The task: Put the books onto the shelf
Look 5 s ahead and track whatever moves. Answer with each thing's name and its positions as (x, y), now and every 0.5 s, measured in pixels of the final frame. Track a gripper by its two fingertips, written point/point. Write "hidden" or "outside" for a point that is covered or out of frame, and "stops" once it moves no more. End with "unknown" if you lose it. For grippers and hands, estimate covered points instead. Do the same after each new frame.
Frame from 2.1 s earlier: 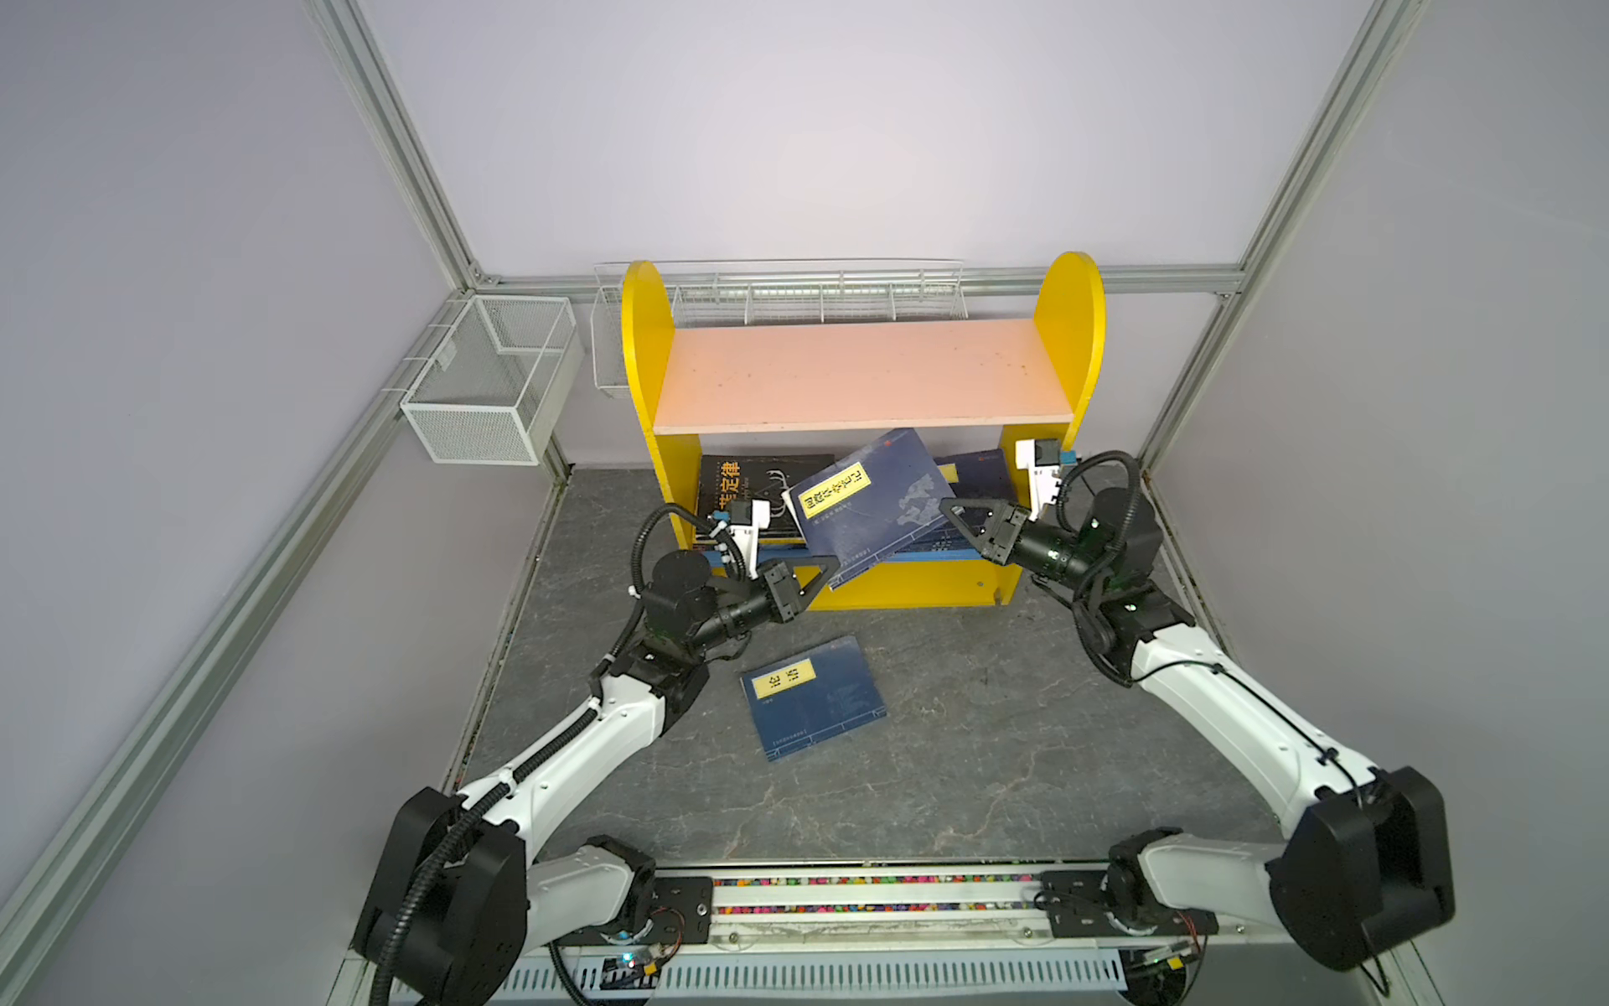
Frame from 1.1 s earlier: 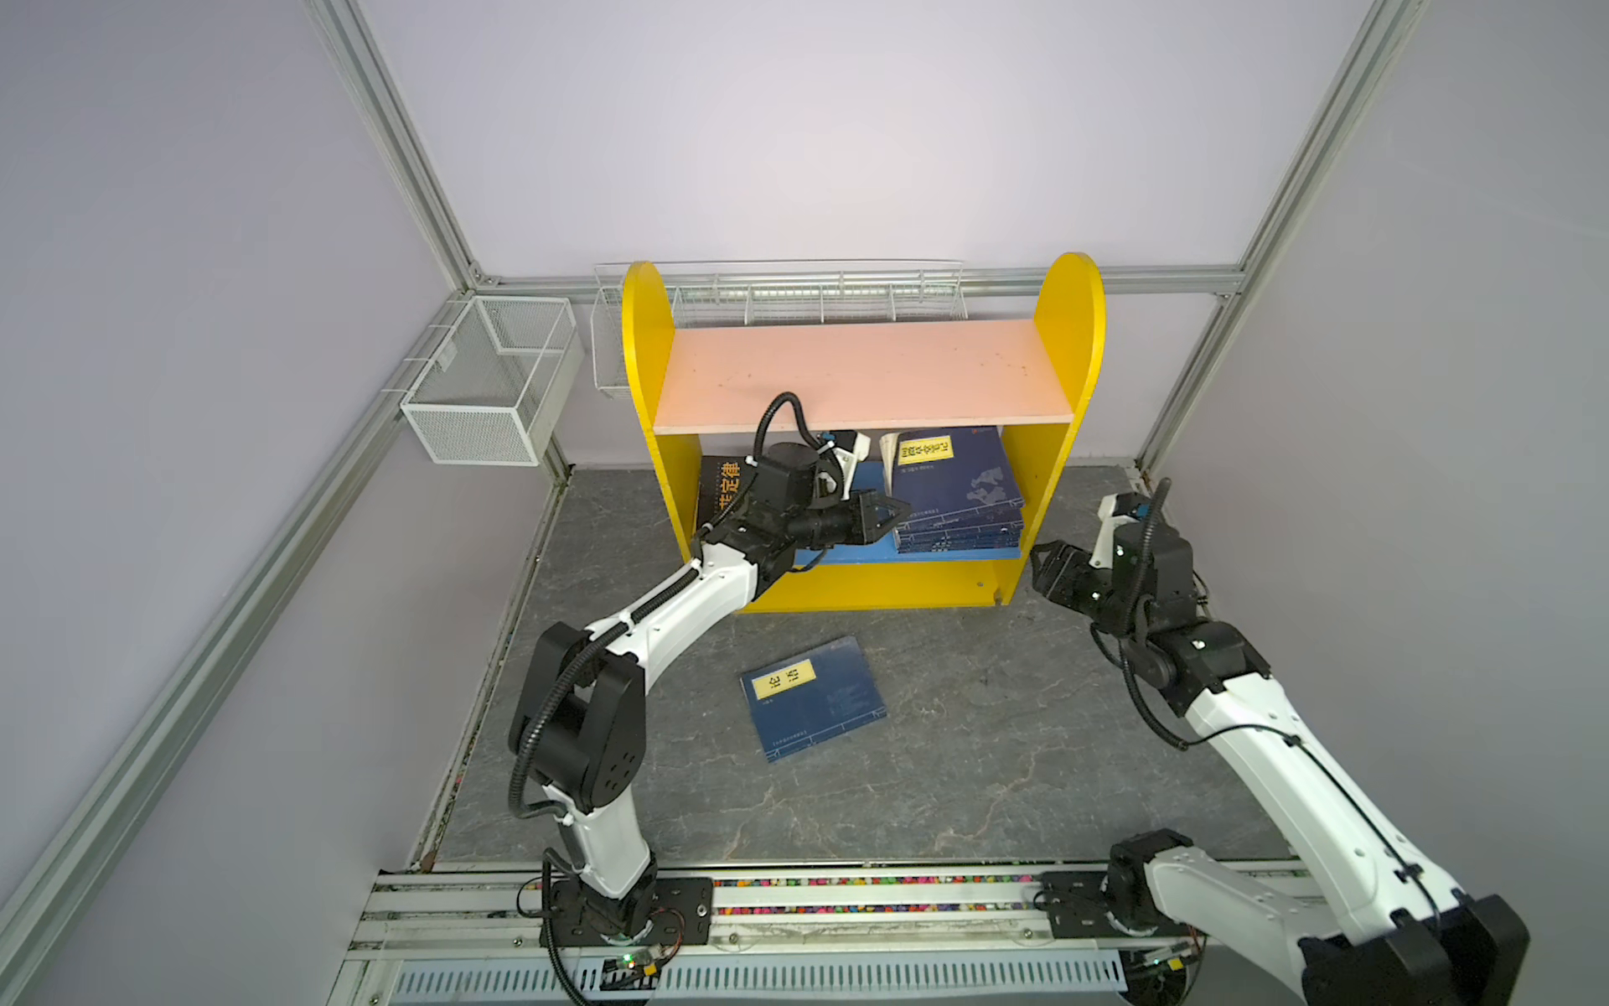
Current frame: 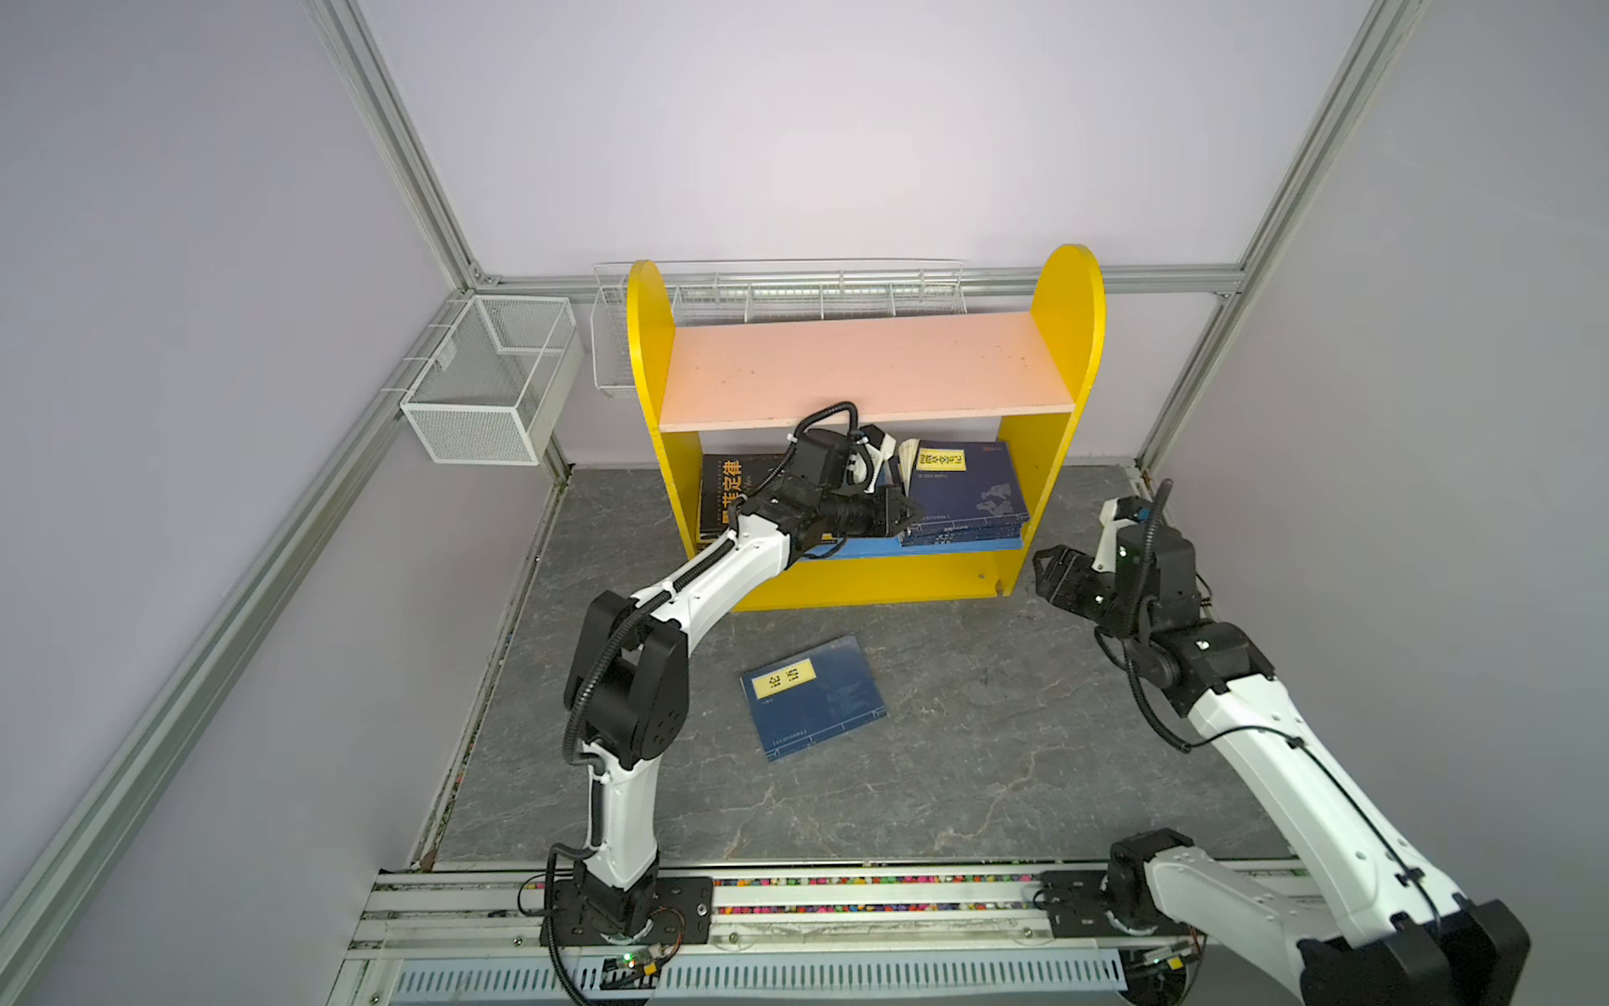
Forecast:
blue book with yellow label: (812, 694) (812, 694) (812, 694) (812, 694) (812, 694) (812, 694) (812, 694) (813, 690) (817, 674) (828, 635) (850, 564)
left gripper: (910, 500)/(910, 518) (905, 497)/(905, 518) (900, 493)/(900, 518) (881, 506)/(879, 532) (826, 584)/(822, 611) (789, 655)/(786, 681) (784, 682)/(781, 707) (788, 687)/(784, 713) (785, 670)/(780, 695) (773, 641)/(770, 662) (771, 627)/(774, 648)
right gripper: (1038, 553)/(1036, 581) (1016, 555)/(1016, 582) (994, 557)/(995, 583) (972, 548)/(970, 572) (966, 528)/(961, 550) (921, 572)/(921, 596) (862, 651)/(865, 674) (856, 653)/(859, 674) (861, 628)/(867, 644) (878, 602)/(882, 614) (917, 546)/(915, 556)

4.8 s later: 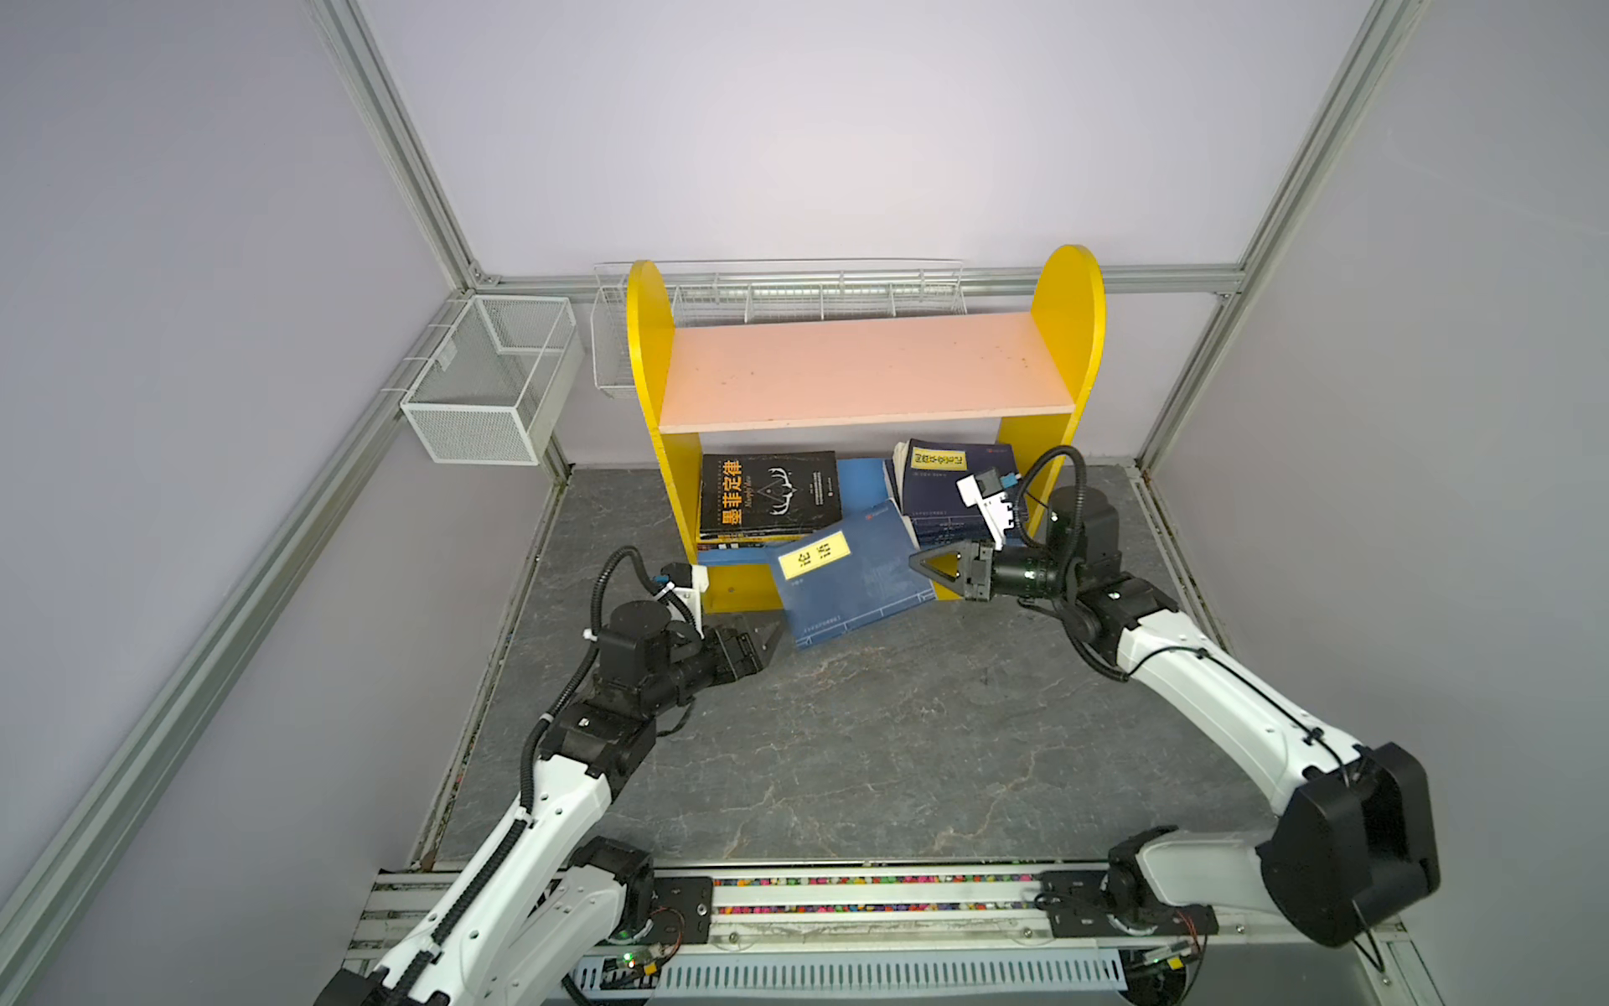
blue book with yellow label: (850, 573) (852, 545) (849, 526) (854, 517) (855, 513) (867, 507) (889, 492) (923, 474) (952, 473) stops
left gripper: (759, 639)/(762, 664) (795, 603)/(800, 617) (805, 579)/(812, 589) (813, 573)/(819, 582) (817, 569)/(824, 577) (823, 556)/(829, 565) (841, 536)/(846, 545) (874, 511)/(878, 520) (903, 500)/(905, 511) (922, 500)/(922, 513) (919, 499)/(919, 513)
right gripper: (915, 553)/(913, 563) (921, 533)/(918, 543) (929, 526)/(927, 537) (924, 524)/(922, 535) (924, 521)/(920, 531) (935, 519)/(931, 529) (951, 516)/(948, 526) (1005, 527)/(1003, 548) (1057, 548)/(1055, 581) stops

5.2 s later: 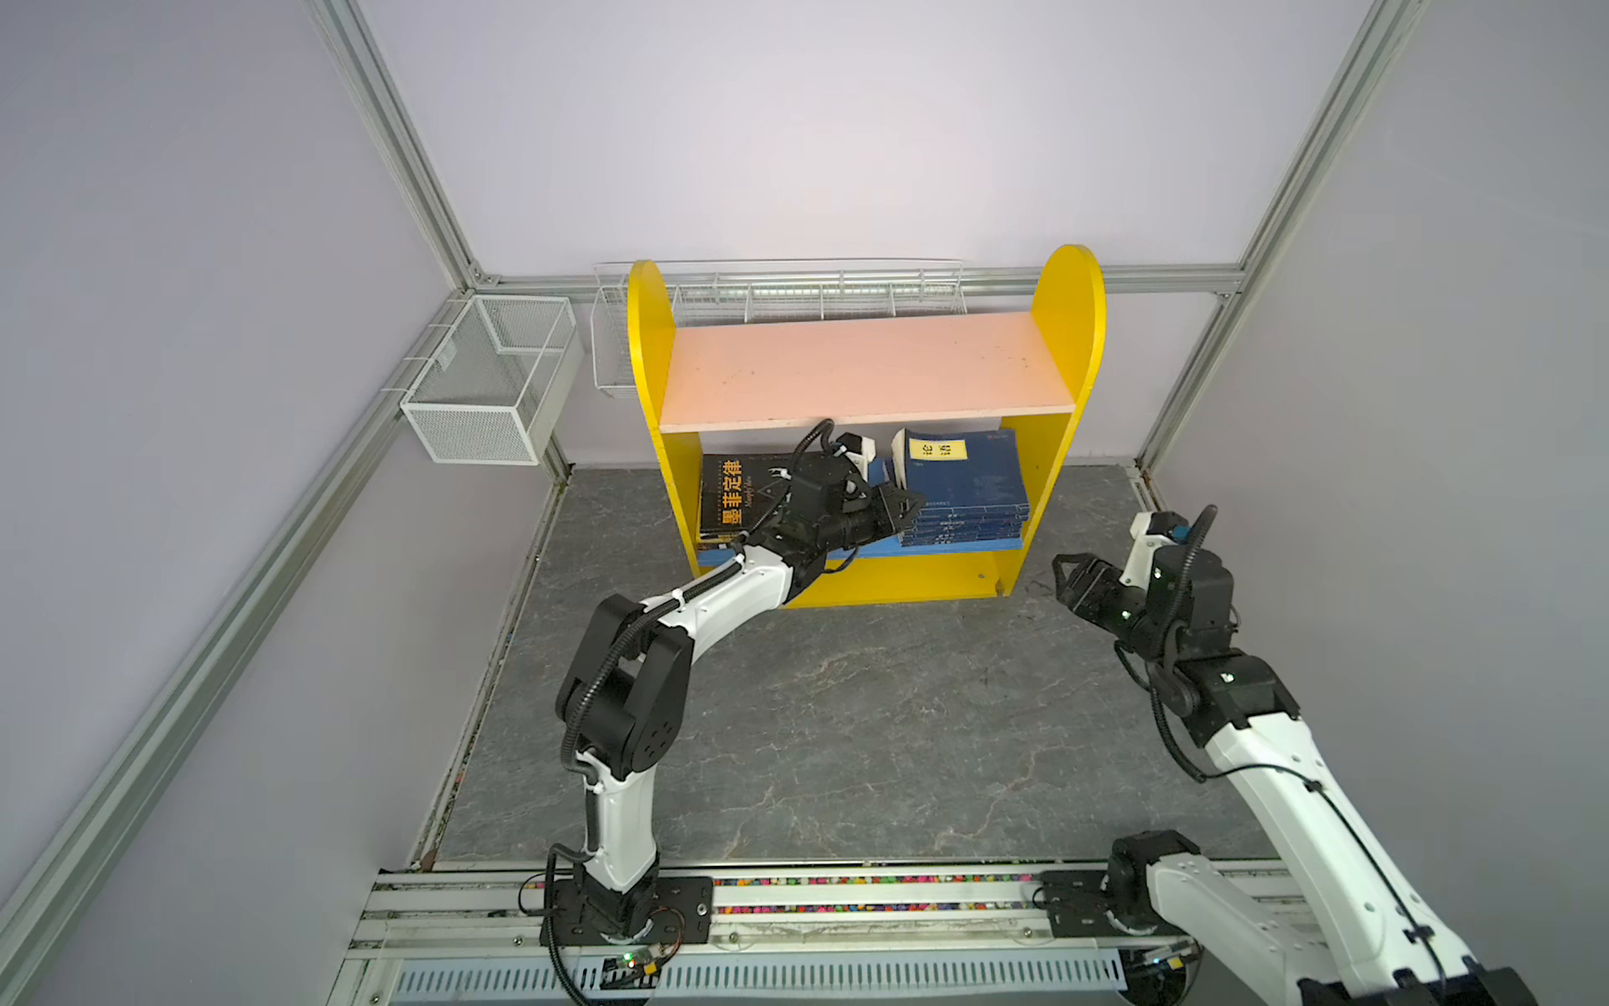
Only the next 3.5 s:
left gripper: (918, 498)/(918, 513) (935, 493)/(935, 508) (933, 490)/(933, 513) (873, 515)/(875, 535) (693, 559)/(705, 571) (652, 573)/(675, 578) (604, 612)/(675, 603) (581, 627)/(671, 604)
right gripper: (1058, 556)/(1056, 589) (1053, 558)/(1051, 591) (1051, 561)/(1048, 591) (1060, 567)/(1055, 597) (1083, 579)/(1073, 611) (1059, 602)/(1117, 618) (1048, 608)/(1155, 634) (1048, 604)/(1164, 641)

